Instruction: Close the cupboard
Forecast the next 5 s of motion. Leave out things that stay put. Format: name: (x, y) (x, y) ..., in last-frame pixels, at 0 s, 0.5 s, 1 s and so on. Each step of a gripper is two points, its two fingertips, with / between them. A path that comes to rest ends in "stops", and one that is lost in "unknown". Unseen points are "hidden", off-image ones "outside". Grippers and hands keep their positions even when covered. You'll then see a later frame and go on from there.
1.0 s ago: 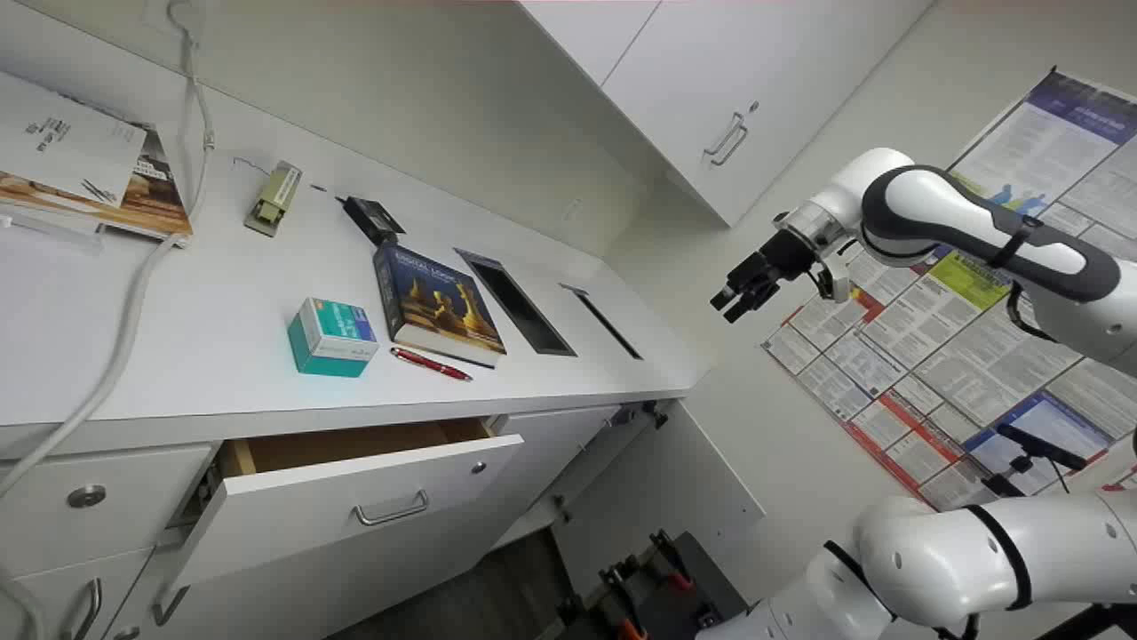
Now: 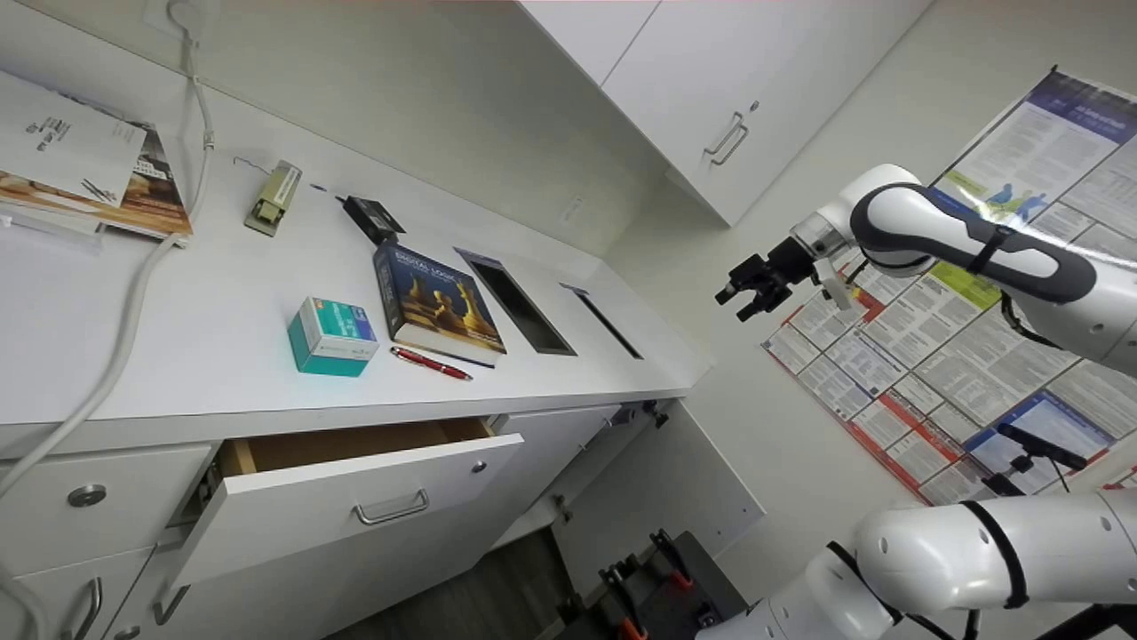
gripper: (738, 317)/(718, 301) (759, 354)/(732, 339) (767, 378)/(737, 365) (772, 393)/(742, 378) (770, 432)/(742, 410) (762, 449)/(736, 425) (760, 449)/(736, 424) (761, 462)/(743, 439) (748, 469)/(741, 459) (741, 469)/(741, 469) (730, 473)/(730, 473)

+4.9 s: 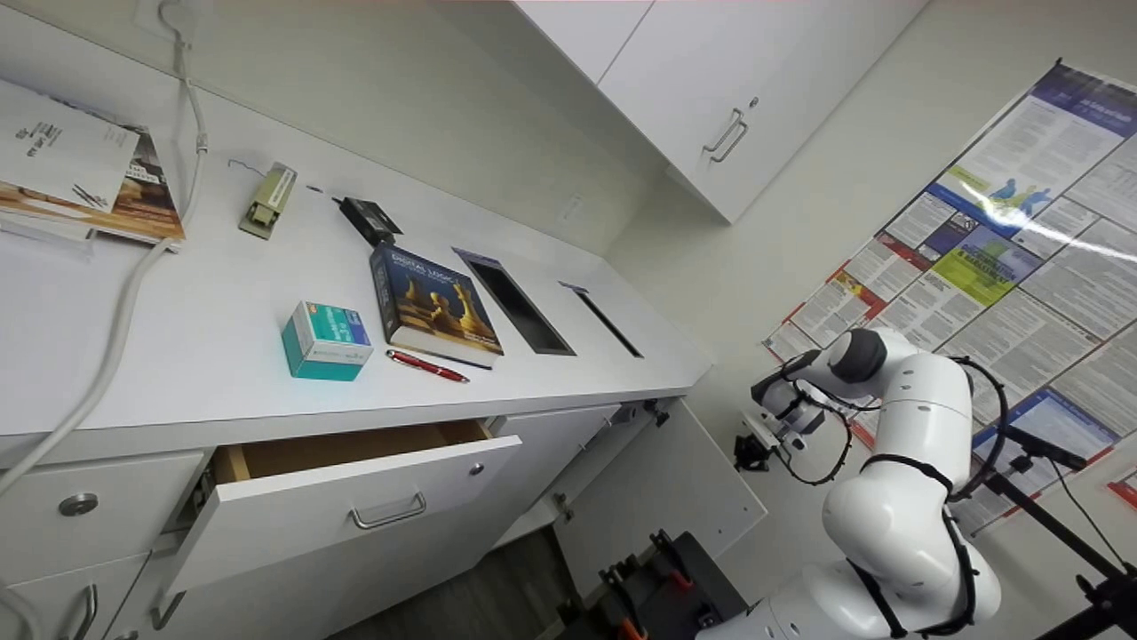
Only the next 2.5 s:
white cupboard door: (648, 512) (645, 512) (629, 507) (603, 496) (594, 489) (585, 476)
gripper: (733, 473)/(733, 472) (722, 472)/(722, 471) (698, 459)/(698, 459) (682, 447)/(681, 446) (664, 440)/(664, 439) (642, 425)/(642, 425)

